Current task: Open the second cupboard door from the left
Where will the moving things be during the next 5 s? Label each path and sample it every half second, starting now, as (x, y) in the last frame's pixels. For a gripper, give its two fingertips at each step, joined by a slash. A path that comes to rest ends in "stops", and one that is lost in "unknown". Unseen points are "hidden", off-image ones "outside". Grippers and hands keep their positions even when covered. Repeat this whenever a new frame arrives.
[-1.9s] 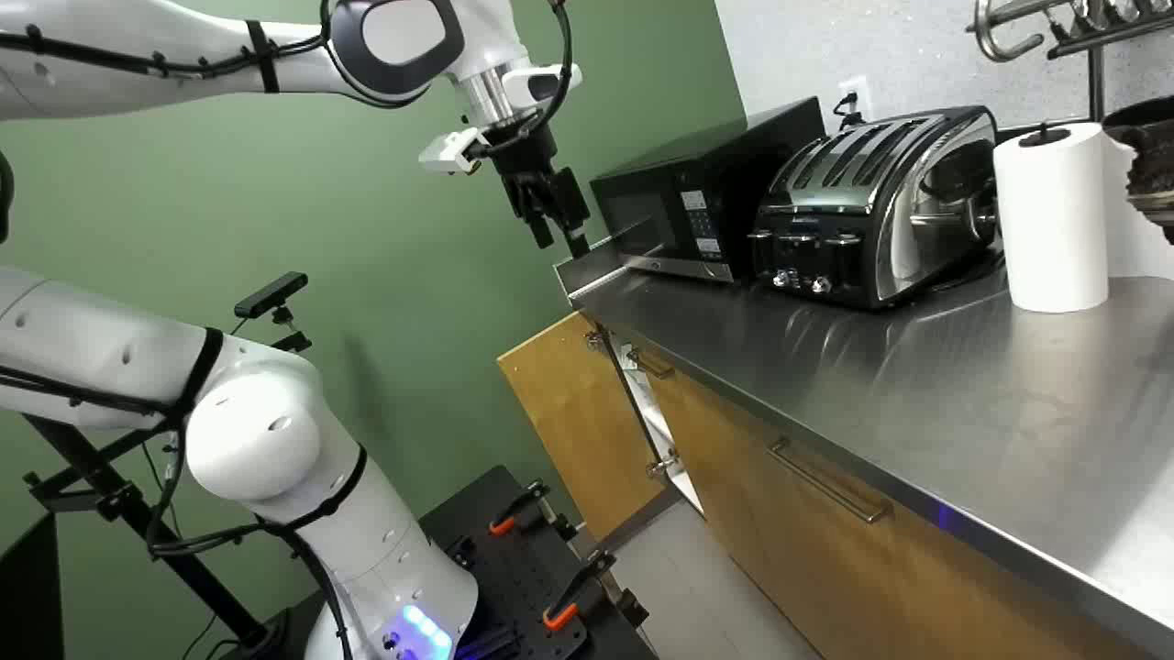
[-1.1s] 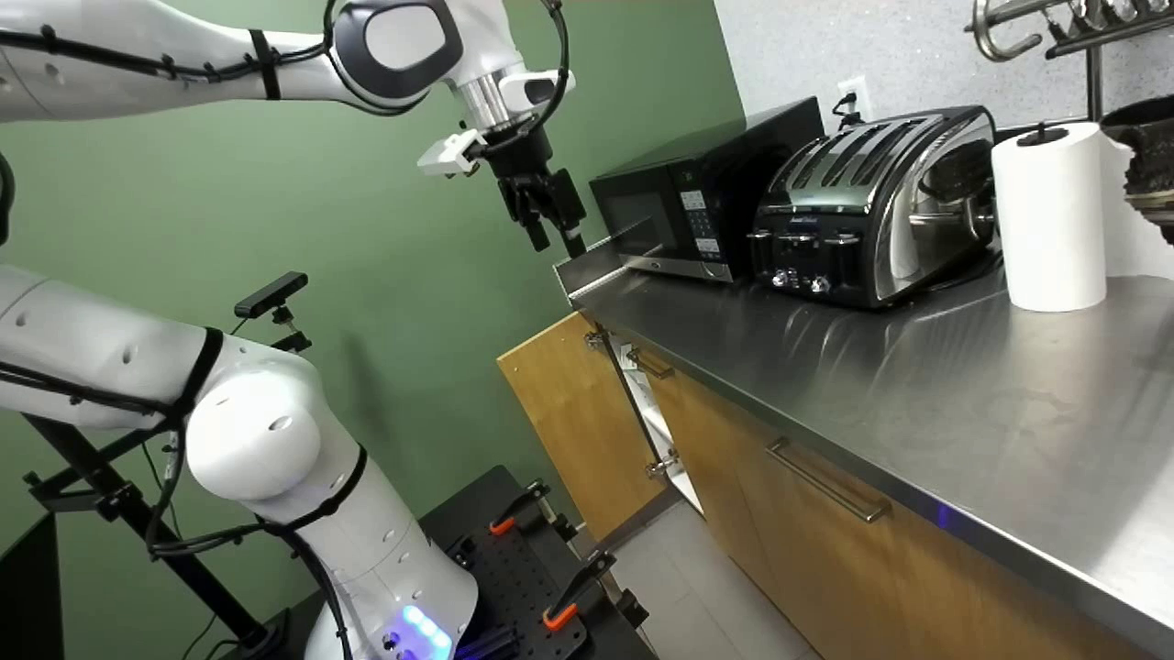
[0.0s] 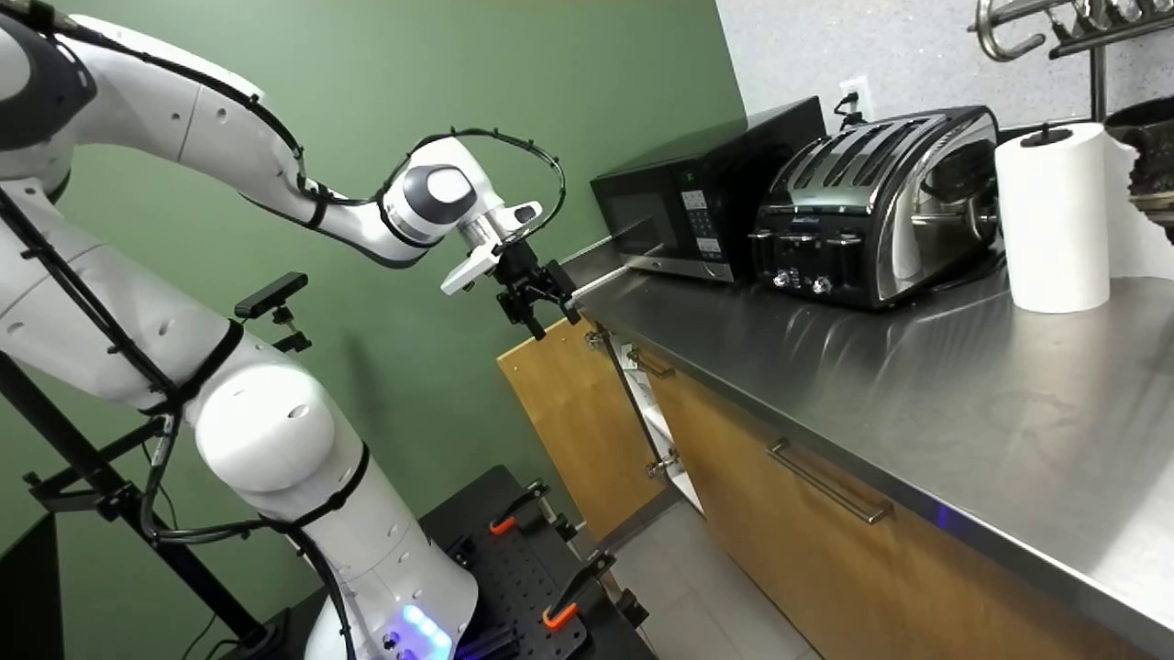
gripper: (576, 321)/(544, 336) (572, 323)/(546, 348) (576, 329)/(563, 361) (577, 324)/(568, 361) (582, 336)/(577, 379) (591, 345)/(586, 387) (593, 337)/(600, 378) (601, 365)/(611, 402) (606, 366)/(616, 402) (628, 369)/(640, 403) (627, 360)/(640, 392)

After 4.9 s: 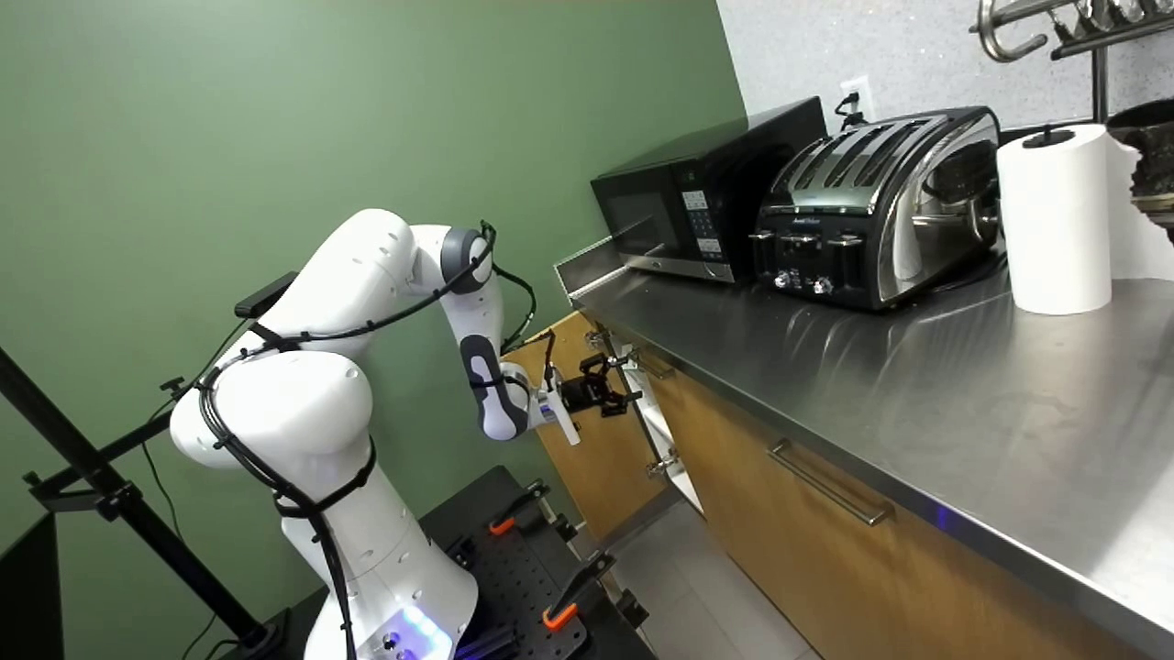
wooden cupboard door with metal handle: (706, 467) (706, 467) (706, 467) (706, 467) (706, 467) (701, 467) (688, 476) (682, 481) (677, 485) stops
gripper: (628, 362)/(641, 394) (626, 352)/(639, 383) (634, 354)/(642, 374) (641, 356)/(645, 365) (642, 356)/(643, 360) (635, 361)/(636, 365) (616, 376)/(617, 381) (590, 400)/(593, 415) (565, 393)/(568, 423) (530, 383)/(534, 407) (532, 382)/(536, 405)

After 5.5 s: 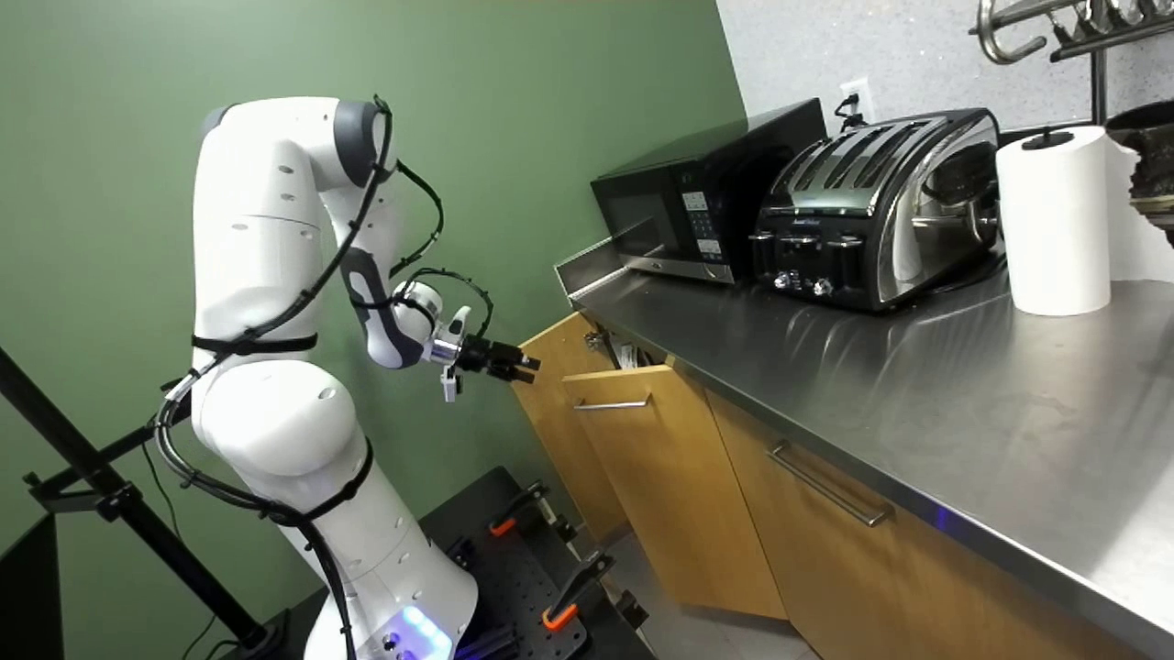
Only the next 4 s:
wooden cupboard door with metal handle: (675, 488) (675, 488) (675, 488) (675, 488) (675, 488) (674, 489) (667, 499) (664, 506) (666, 514)
gripper: (538, 365)/(533, 378) (553, 345)/(540, 355) (565, 342)/(553, 344) (584, 337)/(580, 336) (590, 358)/(589, 358) (583, 376)/(583, 375) (575, 394)/(575, 394) (571, 403)/(571, 403) (556, 410)/(556, 410)

